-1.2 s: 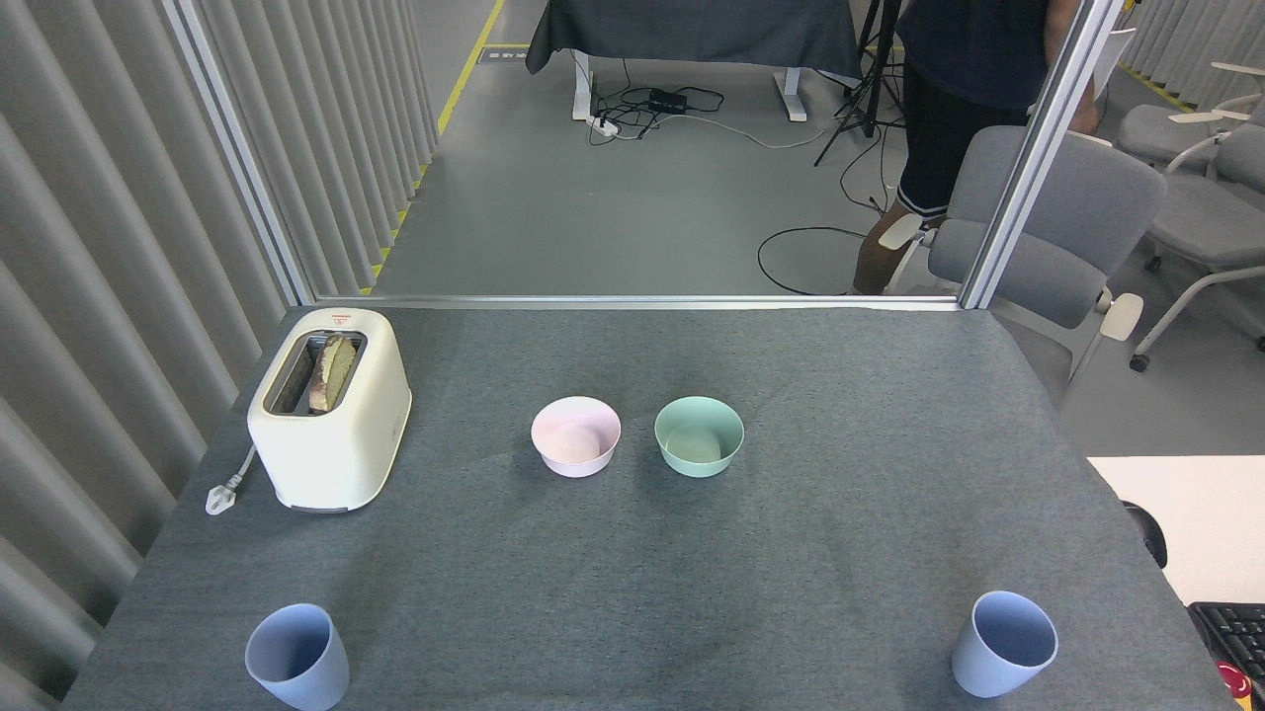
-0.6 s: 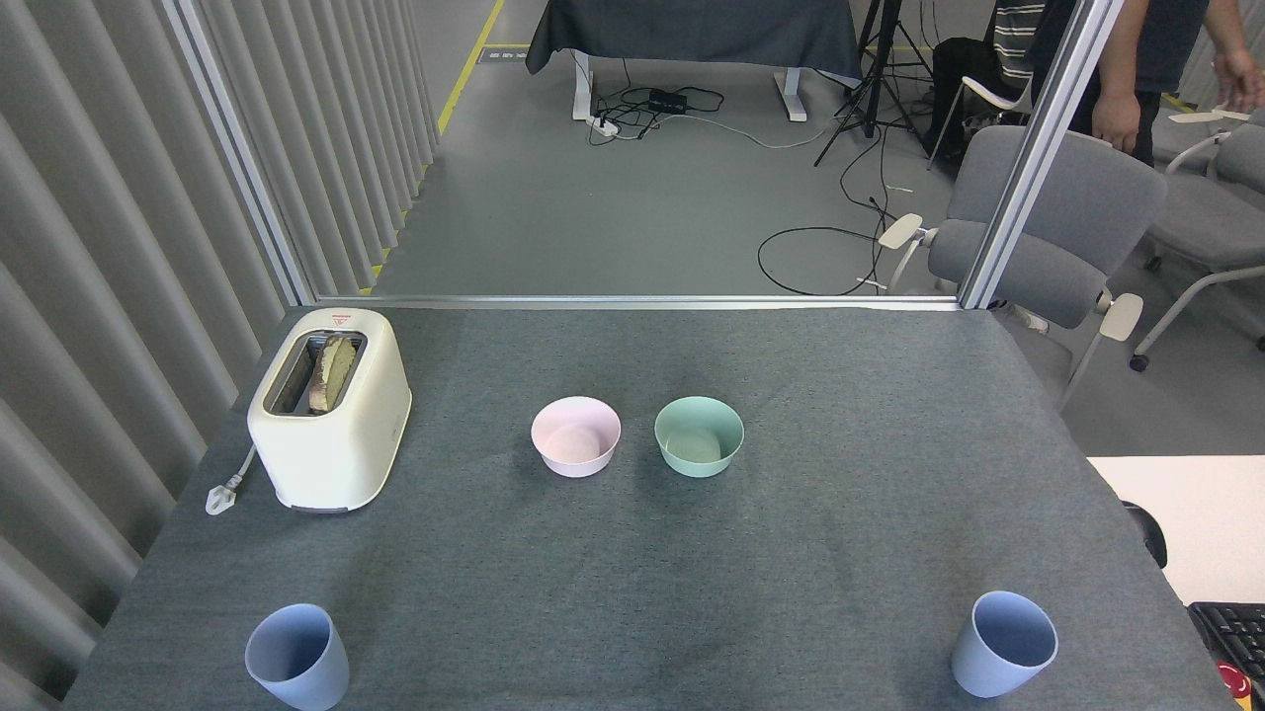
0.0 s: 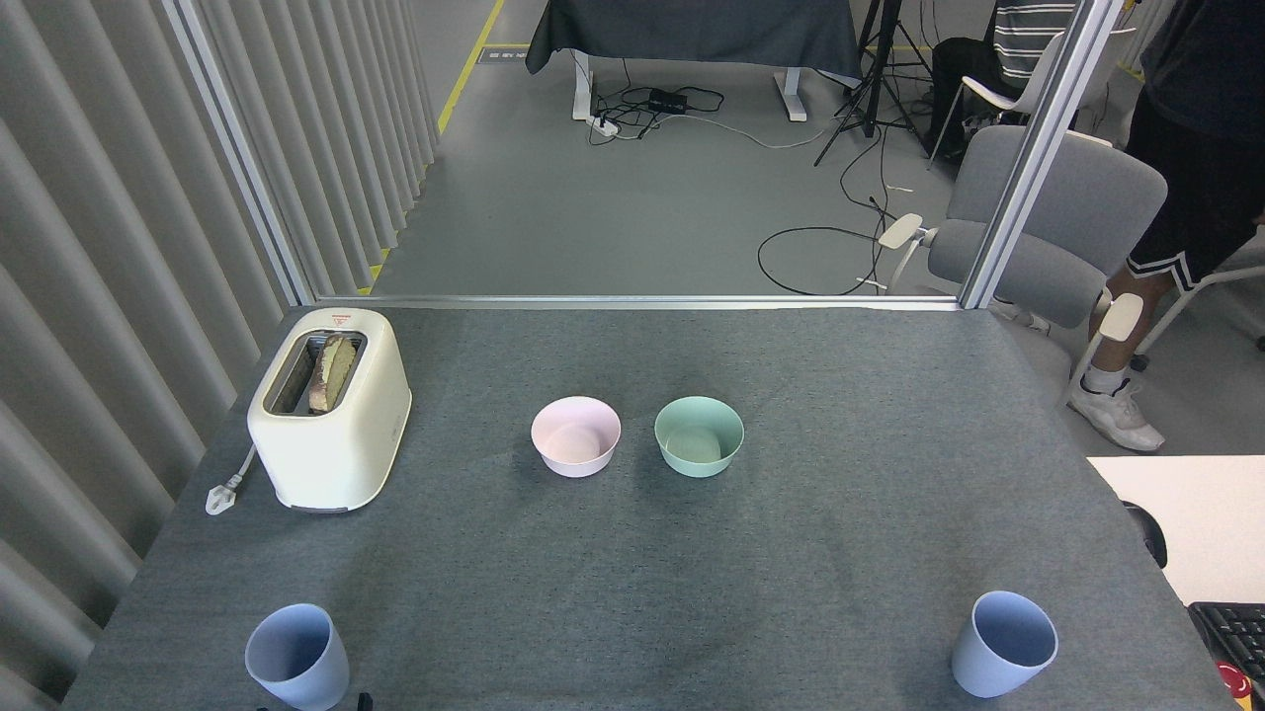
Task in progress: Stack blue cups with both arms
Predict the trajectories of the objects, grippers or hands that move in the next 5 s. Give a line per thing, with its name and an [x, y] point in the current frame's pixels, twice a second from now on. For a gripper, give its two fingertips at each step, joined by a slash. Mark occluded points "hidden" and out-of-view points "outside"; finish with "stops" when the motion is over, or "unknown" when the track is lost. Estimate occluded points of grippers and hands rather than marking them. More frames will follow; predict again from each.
blue cup: [297, 658] [297, 658] [297, 657] [302, 651] [465, 625] [609, 616] [621, 622] stops
left gripper: [261, 709]/[366, 697] [249, 695]/[353, 675] [248, 678]/[350, 656] [258, 663]/[354, 640] [423, 633]/[510, 627] [568, 619]/[650, 629] [580, 620]/[665, 640] [536, 647]/[628, 672] [476, 689]/[573, 709] outside outside

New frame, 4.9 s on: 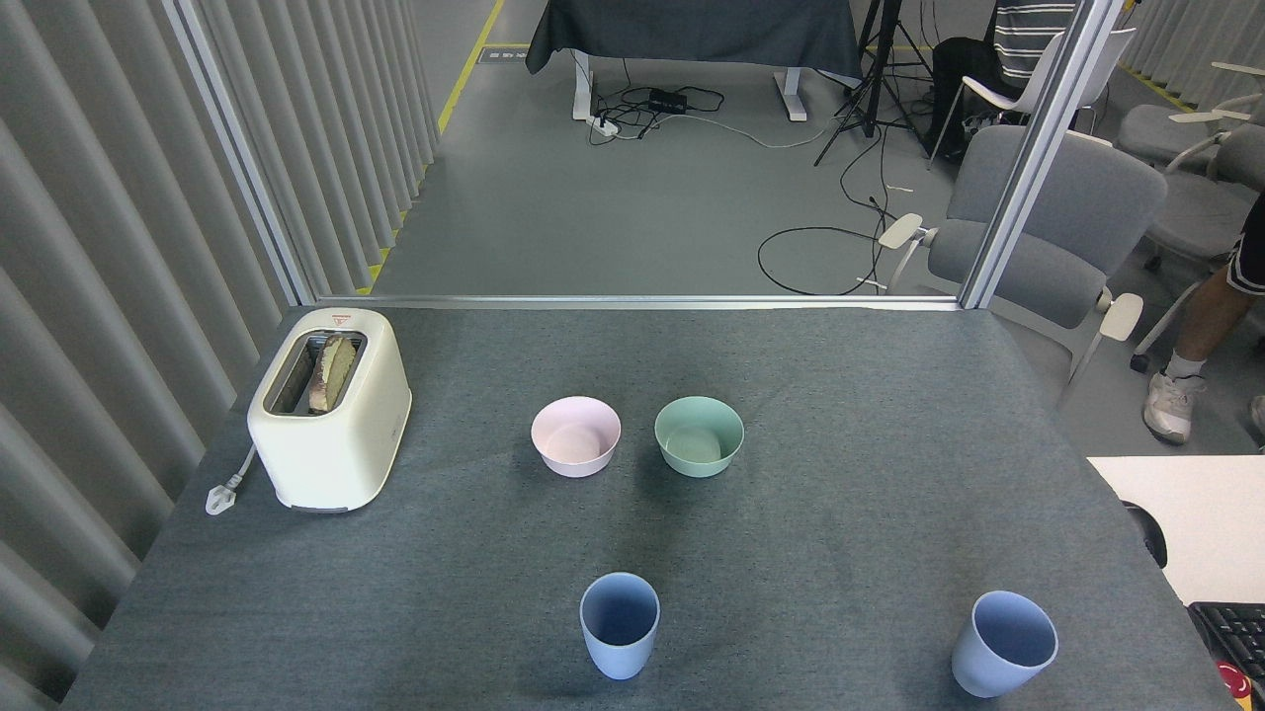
blue cup: [1004, 644] [1004, 644] [1004, 644] [1000, 632] [988, 600] [754, 513] [598, 541] [599, 564] [613, 569] [629, 577] [625, 588]
right gripper: outside [954, 680]/[1053, 688] [951, 659]/[1048, 670] [946, 632]/[1044, 649] [938, 594]/[1035, 613] [711, 517]/[801, 517] [555, 555]/[650, 534] [554, 580]/[651, 556] [566, 585]/[662, 561] [585, 591]/[679, 572] [591, 614]/[677, 578]

